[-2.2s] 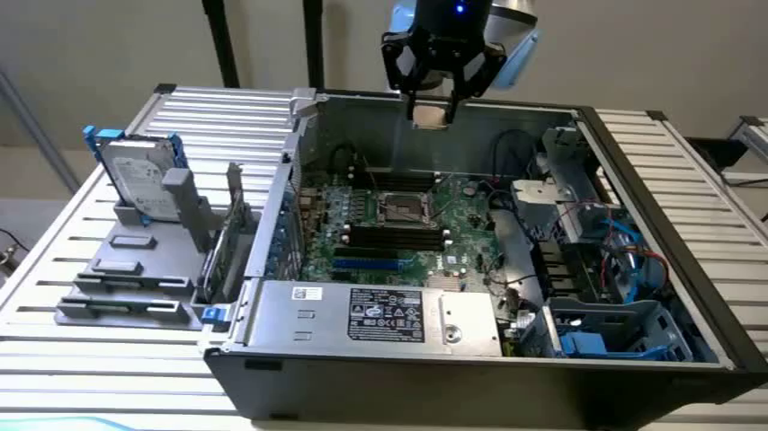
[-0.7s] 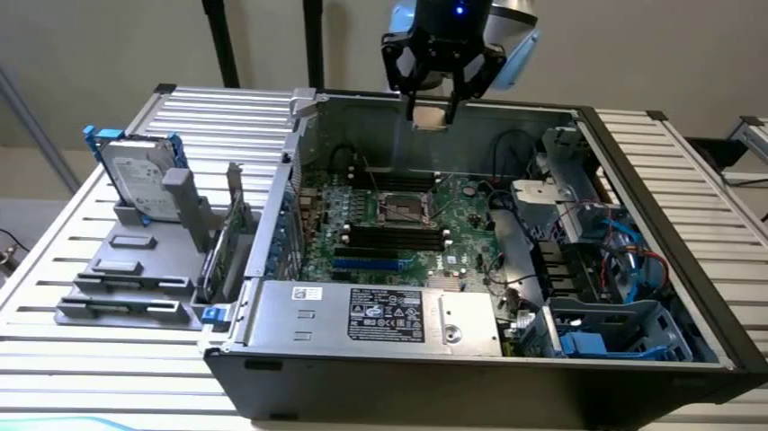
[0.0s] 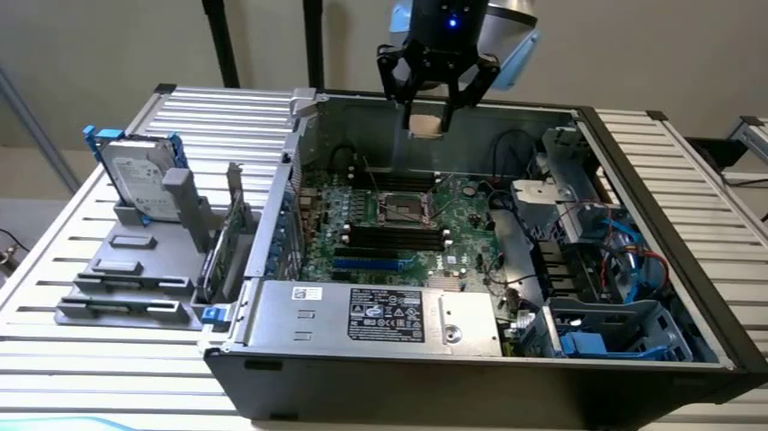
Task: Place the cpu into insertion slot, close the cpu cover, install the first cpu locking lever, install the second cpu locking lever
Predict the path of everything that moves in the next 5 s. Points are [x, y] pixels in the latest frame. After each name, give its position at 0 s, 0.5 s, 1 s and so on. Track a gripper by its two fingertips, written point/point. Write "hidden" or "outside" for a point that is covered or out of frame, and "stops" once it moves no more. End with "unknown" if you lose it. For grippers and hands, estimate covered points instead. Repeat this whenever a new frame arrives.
square silver CPU: [425, 126] [420, 131] [417, 136] [416, 140] [415, 143] [414, 145] stops
gripper: [440, 129]/[407, 126] [435, 134]/[402, 131] [432, 138]/[399, 136] [430, 142]/[398, 140] [429, 146]/[397, 144] [428, 149]/[397, 145] [429, 151]/[398, 145] [429, 152]/[398, 145] stops

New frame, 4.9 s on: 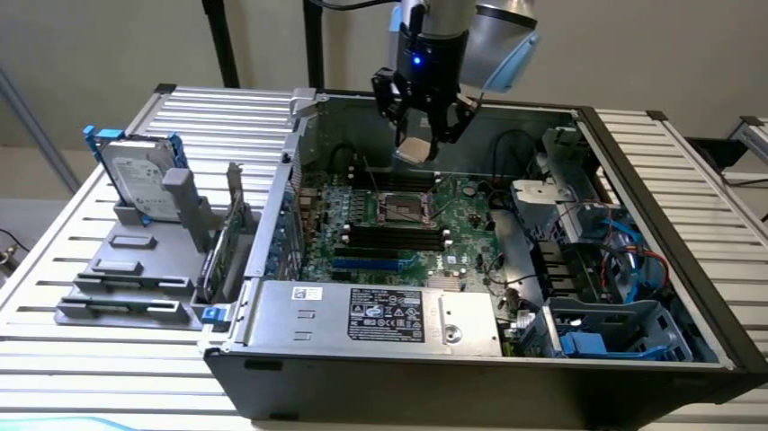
gripper: [430, 157]/[401, 146] [429, 159]/[403, 146] [429, 161]/[404, 147] [428, 163]/[404, 148] [426, 165]/[404, 149] [424, 167]/[403, 149] [421, 169]/[403, 150] [419, 170]/[403, 151] stops

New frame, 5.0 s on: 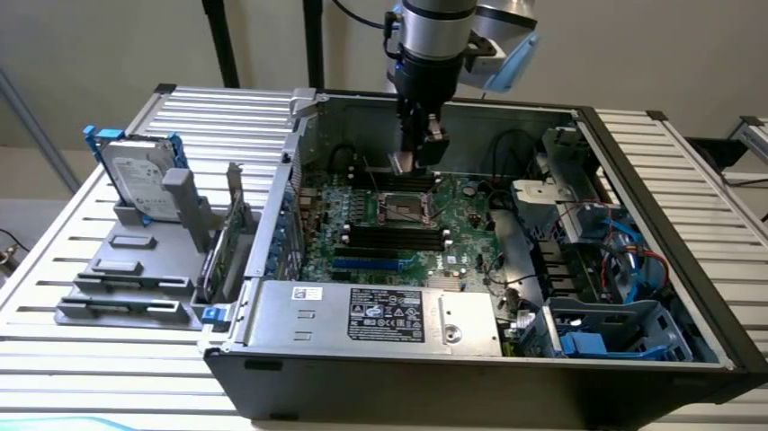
square silver CPU: [407, 162] [407, 163] [407, 164] [408, 166] [407, 171] [406, 175] [406, 180] [406, 184] [406, 186] [406, 190] [406, 193]
gripper: [416, 175]/[408, 155] [415, 177]/[410, 156] [415, 179]/[411, 158] [413, 181]/[412, 161] [411, 186]/[410, 165] [411, 191]/[410, 170] [410, 195]/[409, 175] [410, 199]/[408, 179] [409, 202]/[408, 182] [409, 205]/[407, 185] [409, 209]/[407, 188]

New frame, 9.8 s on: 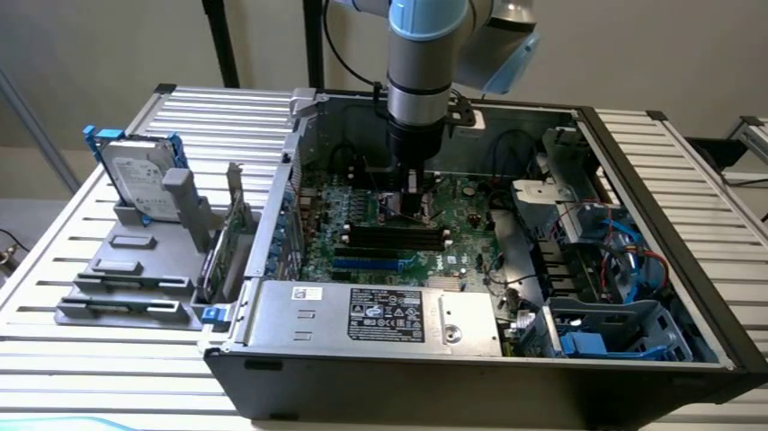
gripper: [405, 221]/[405, 201] [405, 221]/[405, 201] [405, 222]/[405, 202] [405, 222]/[405, 202] [405, 222]/[405, 202] [405, 222]/[404, 202] [405, 224]/[405, 200] [405, 222]/[405, 198] [406, 215]/[405, 191] [402, 209]/[401, 187] [394, 203]/[394, 191]

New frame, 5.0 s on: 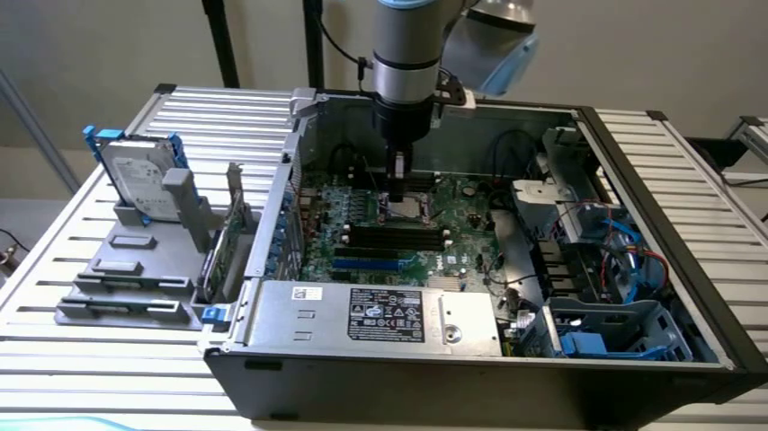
gripper: [394, 203]/[394, 191] [383, 199]/[383, 197] [378, 199]/[378, 199] [377, 199]/[377, 199] [377, 199]/[377, 199] [379, 199]/[379, 199] [392, 199]/[392, 198] [406, 197]/[406, 196] [420, 191]/[420, 191] [435, 184]/[435, 184] [450, 181]/[450, 181]

